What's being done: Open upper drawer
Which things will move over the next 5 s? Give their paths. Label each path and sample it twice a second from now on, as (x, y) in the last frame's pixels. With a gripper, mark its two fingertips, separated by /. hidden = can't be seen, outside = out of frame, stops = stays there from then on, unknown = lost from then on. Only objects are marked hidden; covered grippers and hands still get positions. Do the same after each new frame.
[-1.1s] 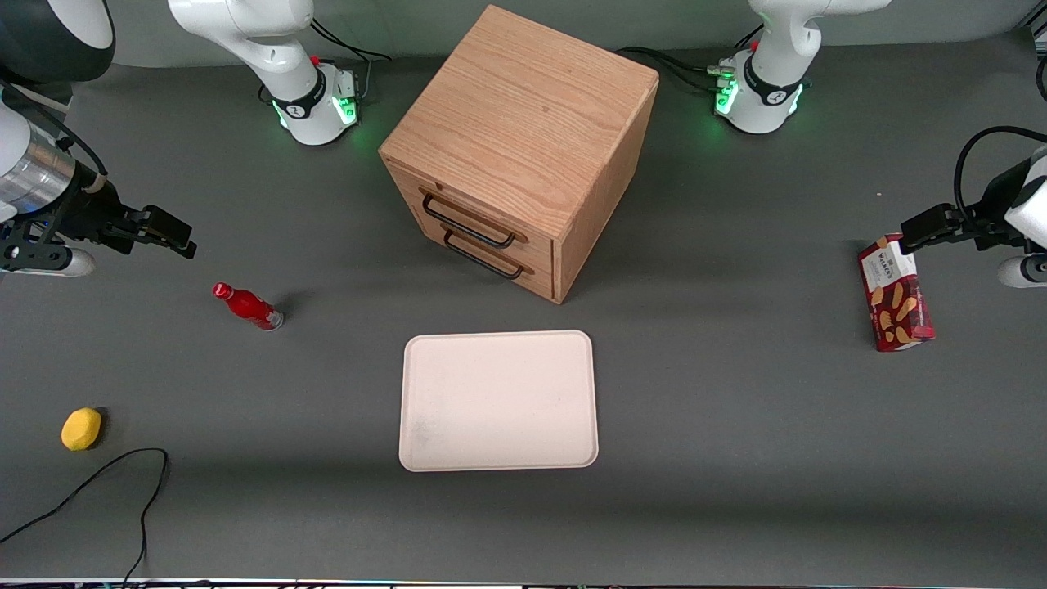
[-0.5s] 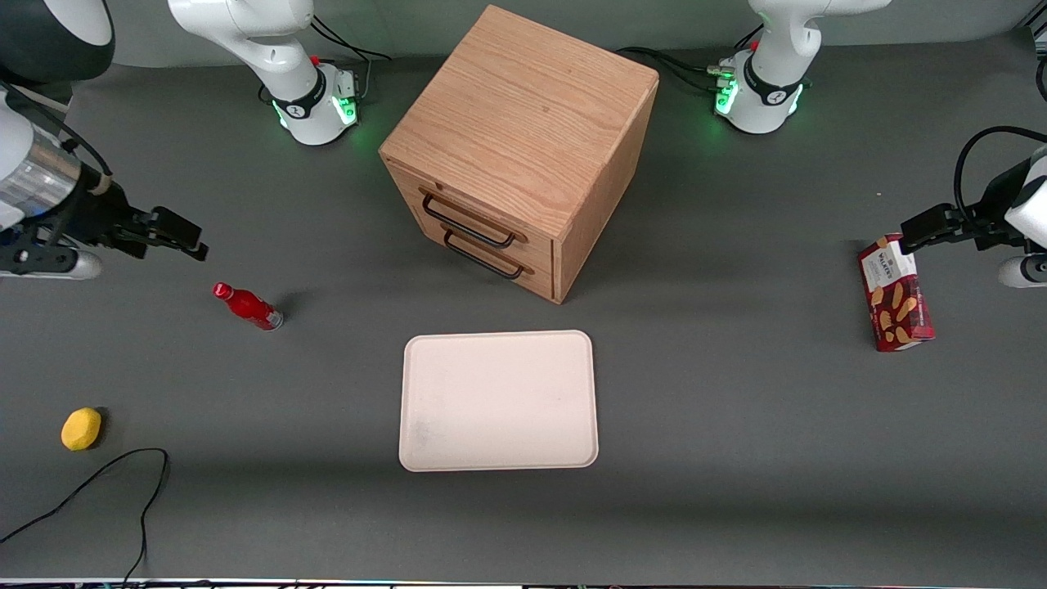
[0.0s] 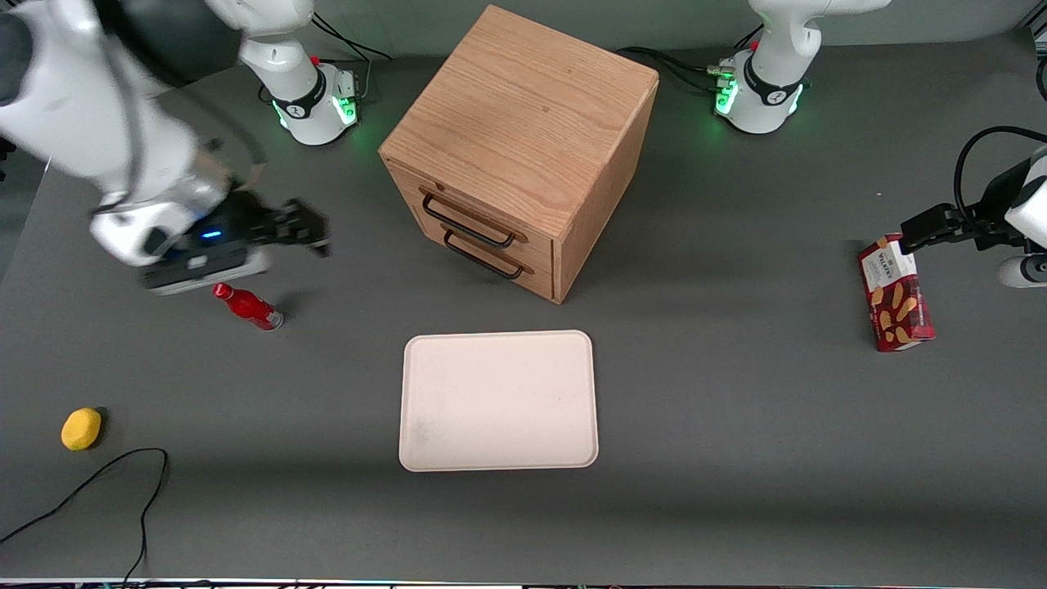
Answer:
wooden upper drawer with black handle: (512, 164) (512, 164) (512, 164) (512, 164) (512, 164) (509, 169) (498, 186) (477, 219) (459, 246) (449, 263) (447, 267)
gripper: (265, 268)/(324, 253) (386, 255)/(429, 212) (415, 249)/(442, 200) (430, 246)/(453, 199) (438, 257)/(461, 212) (444, 269)/(467, 224) (431, 299)/(456, 255) (394, 334)/(422, 291) (374, 360)/(405, 317) (357, 377)/(392, 334) (304, 403)/(348, 359)

